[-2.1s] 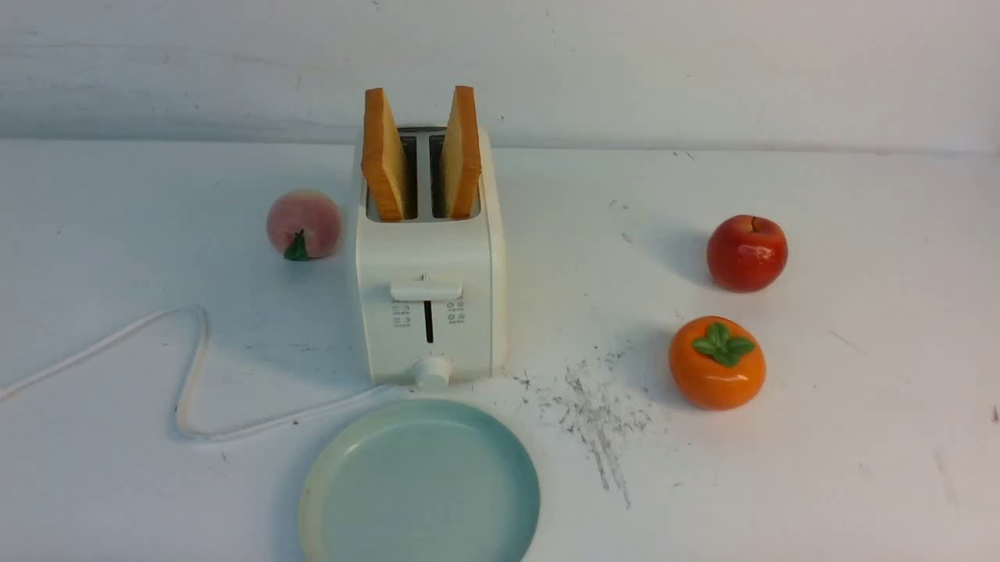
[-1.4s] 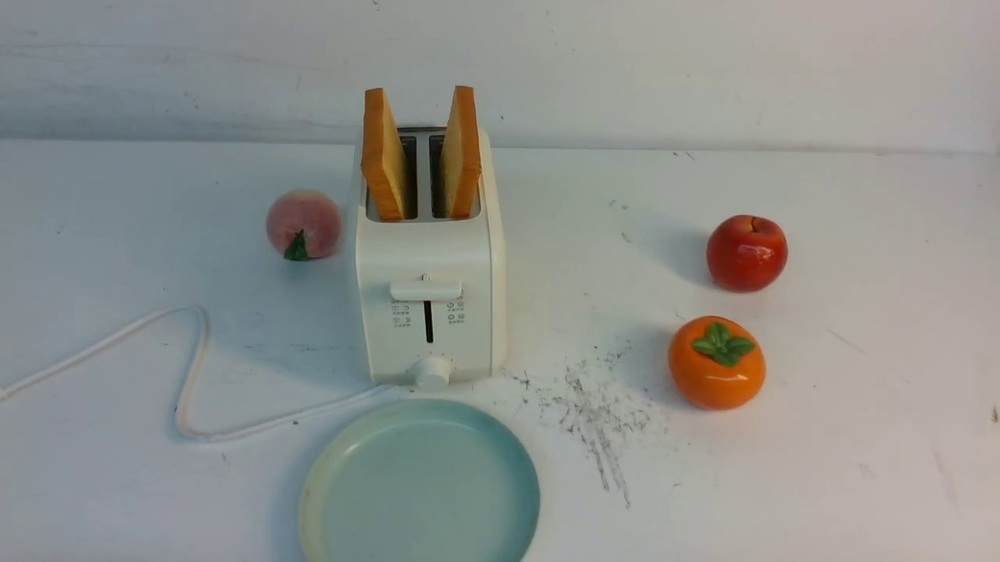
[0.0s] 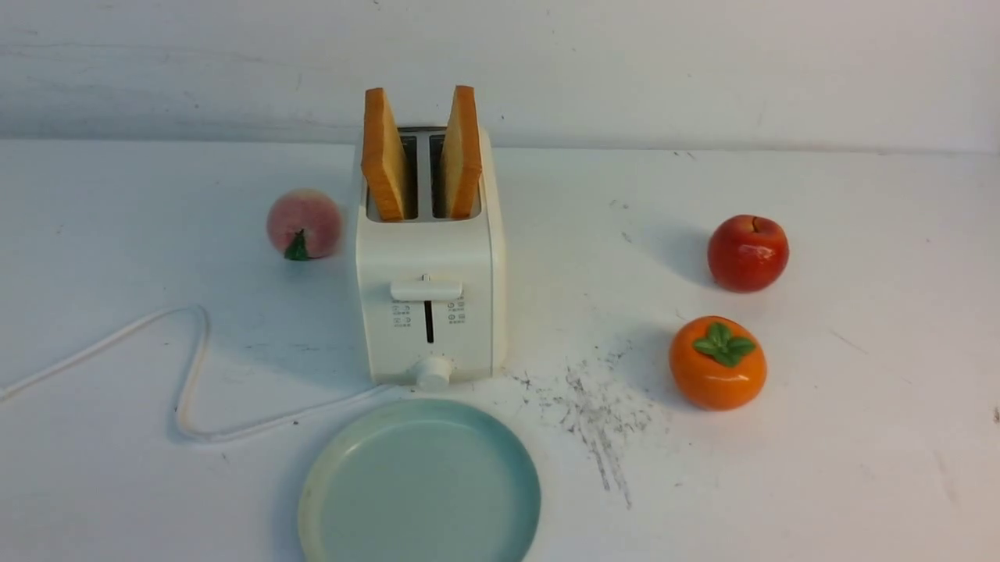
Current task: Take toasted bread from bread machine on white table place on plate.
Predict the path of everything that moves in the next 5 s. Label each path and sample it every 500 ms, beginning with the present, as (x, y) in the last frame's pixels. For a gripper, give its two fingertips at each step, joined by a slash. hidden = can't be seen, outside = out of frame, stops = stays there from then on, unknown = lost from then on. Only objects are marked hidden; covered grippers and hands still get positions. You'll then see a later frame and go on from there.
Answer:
toasted bread slice: (384, 159) (384, 159) (384, 159) (384, 159) (384, 125) (380, 214) (397, 445) (428, 476) (428, 481) stops
robot's left gripper: outside outside (228, 123)/(228, 123) (340, 126)/(389, 118) (373, 154)/(382, 152) (307, 148)/(320, 147) (349, 448)/(359, 451) (382, 468)/(394, 470) (309, 433)/(366, 449) (242, 362)/(242, 362) (57, 453)/(57, 453)
robot's right gripper: outside outside outside outside outside outside outside outside outside (773, 218)/(781, 218) (509, 137)/(553, 134)

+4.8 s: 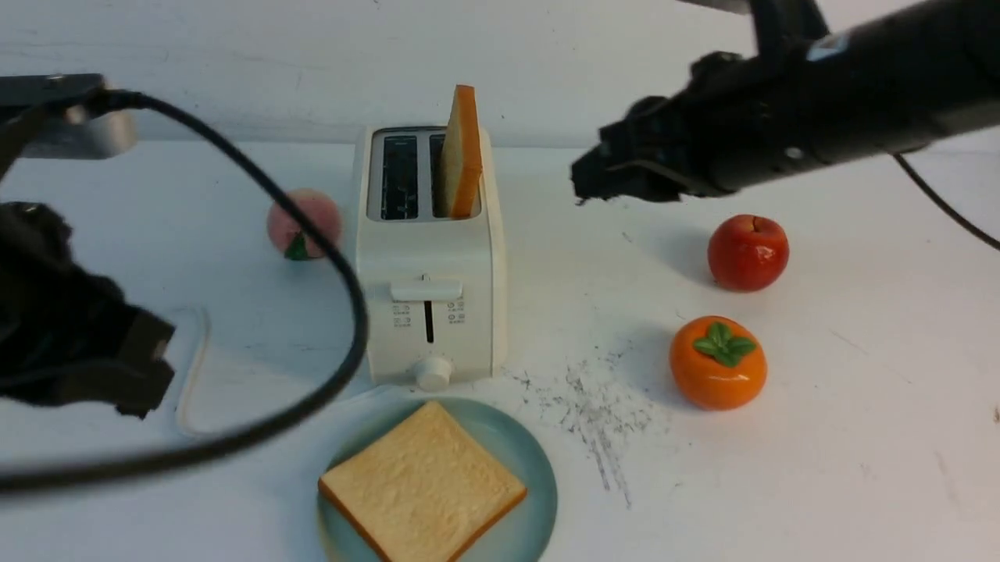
toasted bread slice: (461, 156) (462, 156) (456, 140) (447, 223) (416, 401) (400, 478) (412, 495) (420, 504) stops
robot's left gripper: (158, 384)/(158, 384) outside outside outside outside outside outside outside outside (7, 495)/(7, 495) outside
robot's right gripper: (578, 182)/(600, 179) (464, 135)/(521, 137) (461, 137)/(472, 139) (512, 166)/(523, 161) (461, 410)/(469, 403) (441, 451)/(451, 447) (452, 467)/(481, 450) (654, 322)/(694, 310) outside outside outside

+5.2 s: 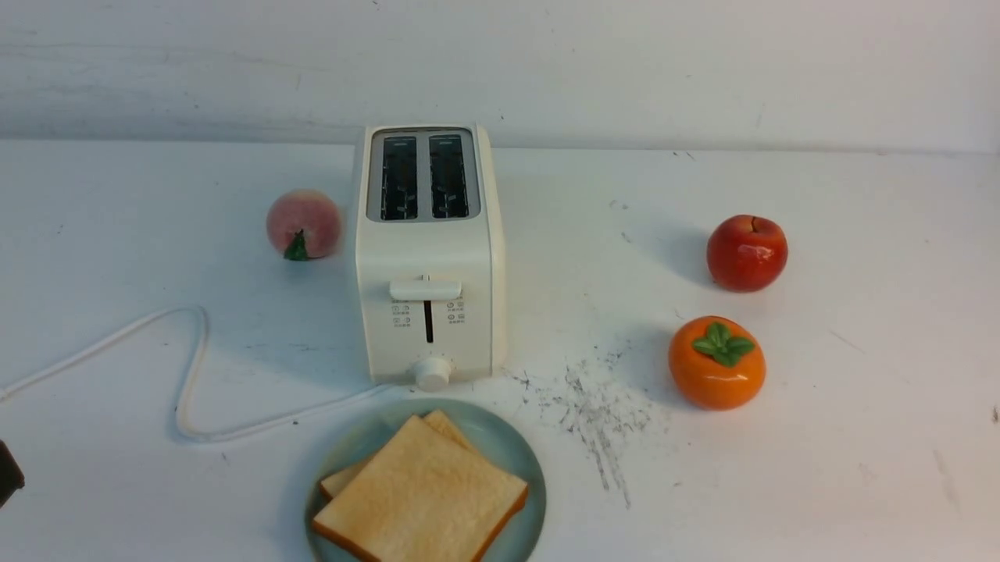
robot's left gripper: outside outside/(0, 476) outside outside outside stops

